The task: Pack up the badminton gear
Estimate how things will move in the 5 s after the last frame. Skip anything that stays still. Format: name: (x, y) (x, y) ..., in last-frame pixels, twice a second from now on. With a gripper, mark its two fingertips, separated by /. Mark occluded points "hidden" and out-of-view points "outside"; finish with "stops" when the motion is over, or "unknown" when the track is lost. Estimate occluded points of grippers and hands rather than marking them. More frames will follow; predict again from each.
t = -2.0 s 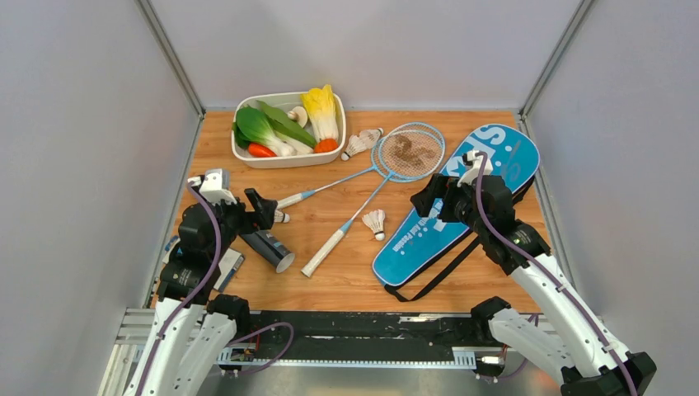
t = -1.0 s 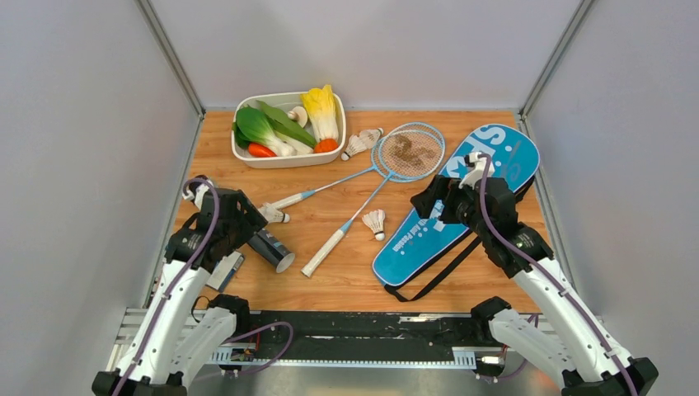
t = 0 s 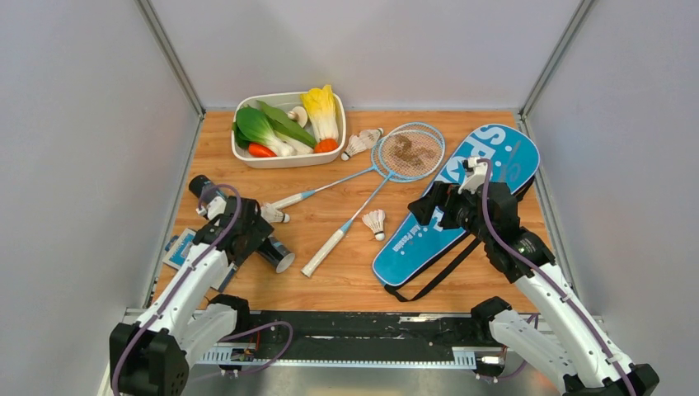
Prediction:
black shuttlecock tube: (241, 223) (241, 223) (240, 223) (235, 210) (258, 183) (323, 217) (329, 235) (332, 242) (330, 235) (332, 229) (331, 237)
clear plastic tube lid: (198, 183) (198, 183) (196, 181) (194, 157) (248, 104) (365, 139) (379, 166) (387, 179) (391, 179) (394, 177) (397, 188)
white shuttlecock: (273, 214) (273, 214) (272, 216) (272, 224) (277, 234) (277, 236) hidden hidden hidden hidden hidden
robot's left gripper: (246, 253)/(266, 232) (230, 235)/(250, 214) (235, 239)/(252, 220) (225, 224)/(241, 207) (254, 185)/(273, 179) (320, 233)/(332, 246) (322, 247)/(332, 261) (322, 249)/(331, 266) (319, 238)/(328, 259) (322, 230)/(330, 252) (321, 239)/(328, 262)
robot's right gripper: (410, 205)/(438, 205) (411, 205)/(440, 204) (416, 205)/(444, 202) (416, 206)/(444, 204) (411, 193)/(439, 189) (387, 177)/(406, 168) (383, 176)/(393, 167) (382, 181)/(382, 181) (387, 179)/(387, 179) (395, 175)/(395, 175) (407, 156)/(407, 156)

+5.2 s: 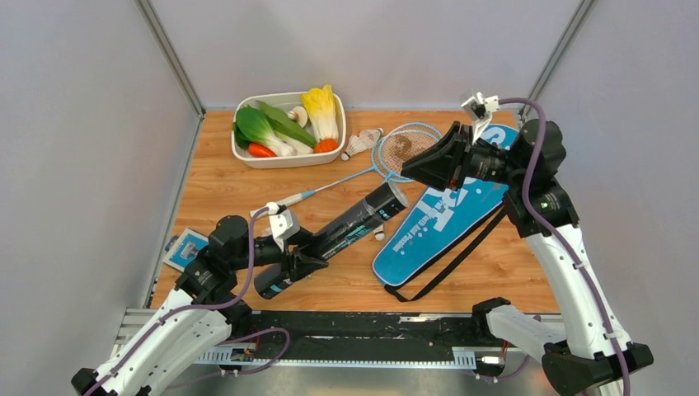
black shuttlecock tube: (331, 241) (332, 241) (332, 241) (331, 236) (324, 227) stops
clear plastic tube lid: (398, 194) (399, 197) (405, 191) (419, 168) (432, 170) (443, 200) stops
robot's left gripper: (321, 240)/(328, 263) (322, 240)/(329, 263) (321, 240)/(328, 262) (320, 236)/(327, 260) (311, 225)/(322, 247) stops
robot's right gripper: (402, 169)/(404, 163) (397, 194)/(398, 189) (398, 196)/(398, 196) (421, 170)/(421, 170) (427, 164)/(427, 164) (443, 198)/(445, 198) (399, 197)/(413, 196) (367, 199)/(378, 195) (364, 216)/(370, 213) (374, 217)/(376, 216) (374, 216)/(382, 210)

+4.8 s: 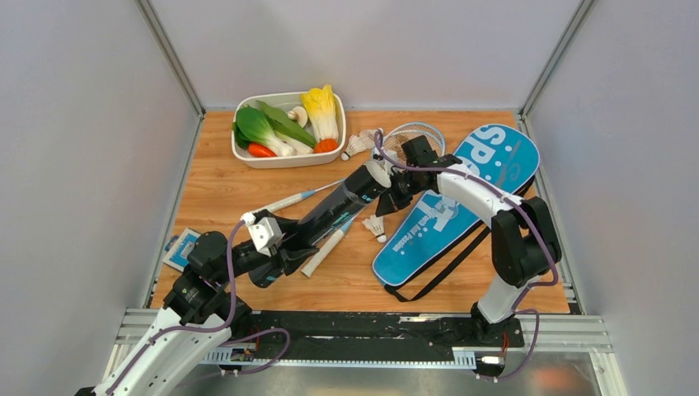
white shuttlecock: (376, 228) (379, 228) (382, 229) (384, 222) (400, 154) (401, 145) (382, 171) (369, 178) (366, 179) (371, 180) (359, 171)
robot's right gripper: (377, 214)/(377, 214) (367, 208)/(376, 202) (371, 220)/(378, 215) (377, 219)/(377, 219) (403, 147)/(403, 147) (416, 138)/(416, 138) (390, 172)/(390, 172) (375, 181)/(375, 181) (372, 184)/(373, 178) (375, 175)/(379, 161) (376, 163)/(388, 152)

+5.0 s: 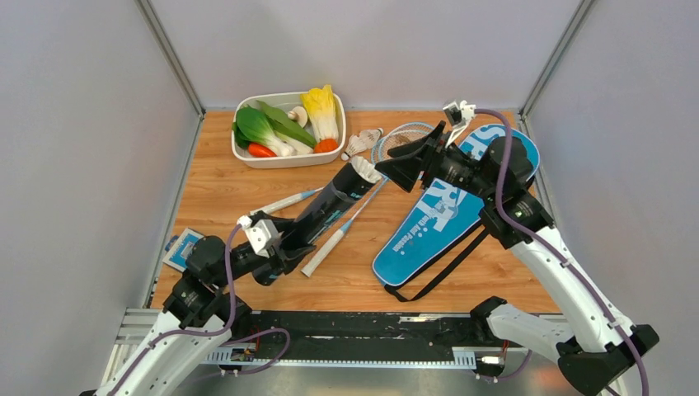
black shuttlecock tube: (316, 221) (286, 206) (263, 187) (240, 189) (218, 191) (215, 191) (221, 194) (256, 202) (302, 215) (317, 222) (326, 220)
white shuttlecock: (362, 173) (327, 140) (289, 114) (254, 119) (219, 124) (213, 125) (223, 123) (282, 132) (349, 170) hidden hidden
white shuttlecock: hidden hidden (277, 234) hidden hidden hidden hidden (343, 168) (412, 137) (408, 183) (405, 190)
robot's left gripper: (303, 222)/(316, 244) (269, 208)/(289, 226) (247, 192)/(272, 210) (214, 196)/(241, 219) (209, 201)/(236, 226) (213, 202)/(239, 226) (216, 203)/(242, 226) (240, 206)/(264, 226) (280, 218)/(296, 239) (291, 222)/(303, 245) (303, 219)/(314, 244)
robot's right gripper: (377, 163)/(389, 151) (326, 161)/(343, 160) (320, 164)/(340, 160) (275, 209)/(298, 200) (265, 230)/(286, 216) (272, 235)/(290, 221) (288, 223)/(289, 222) (340, 180)/(340, 180) (423, 124)/(423, 124) (409, 173)/(409, 173) (405, 178)/(405, 178)

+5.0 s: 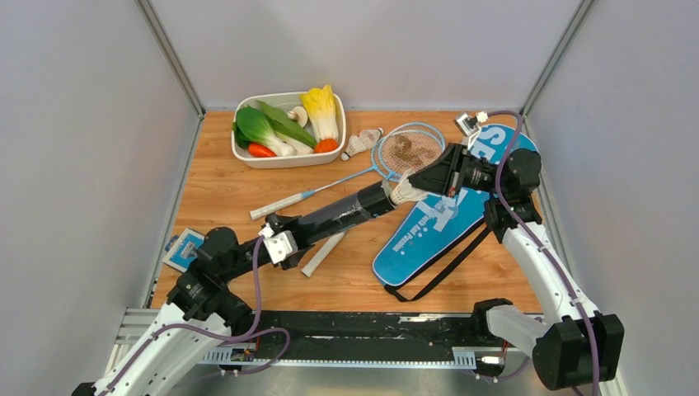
black shuttlecock tube: (327, 220) (332, 216) (330, 214) (329, 214) (327, 215) (326, 215) (324, 211) (307, 199) (298, 197) (303, 200) (306, 200)
white shuttlecock: (405, 190) (392, 188) (385, 186) (383, 187) (380, 188) (377, 188) (374, 184) (352, 160) (341, 153) (349, 159) (352, 160)
robot's left gripper: (303, 219)/(314, 243) (305, 215)/(317, 241) (304, 217)/(316, 241) (302, 219)/(315, 243) (304, 220)/(316, 244) (300, 216)/(314, 240) (303, 217)/(316, 241) (280, 203)/(299, 224) (276, 201)/(296, 221) (282, 203)/(301, 224) (284, 204)/(302, 225)
robot's right gripper: (404, 179)/(404, 179) (388, 179)/(387, 179) (386, 180)/(389, 173) (388, 179)/(389, 178) (380, 183)/(383, 180) (383, 177)/(390, 172) (376, 182)/(382, 176) (389, 125)/(400, 121) (371, 118)/(378, 119) (366, 130)/(372, 131) (356, 138)/(362, 138)

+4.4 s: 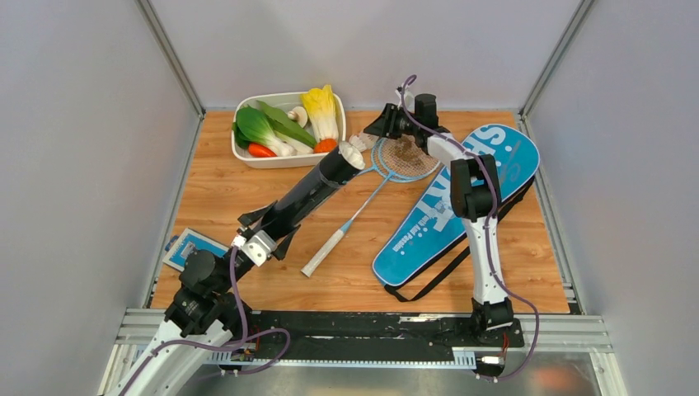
black shuttlecock tube: (303, 200) (306, 200) (309, 200) (311, 200) (312, 201) (313, 201) stops
white shuttlecock: (354, 147) (361, 138) (369, 128) (378, 118) (373, 137) (368, 157) (361, 163) (357, 168) (360, 167) (362, 169) (364, 173)
robot's left gripper: (281, 203)/(300, 223) (284, 204)/(302, 225) (284, 204)/(303, 225) (287, 204)/(305, 225) (289, 206)/(306, 226) (290, 206)/(307, 227) stops
robot's right gripper: (366, 130)/(373, 131) (357, 137)/(363, 138) (360, 141)/(360, 141) (381, 109)/(381, 109) (400, 119)/(400, 119) (376, 144)/(376, 144) (361, 164)/(362, 164) (354, 171)/(354, 167) (362, 165)/(367, 154) (371, 154)/(382, 142) (362, 176)/(366, 165)

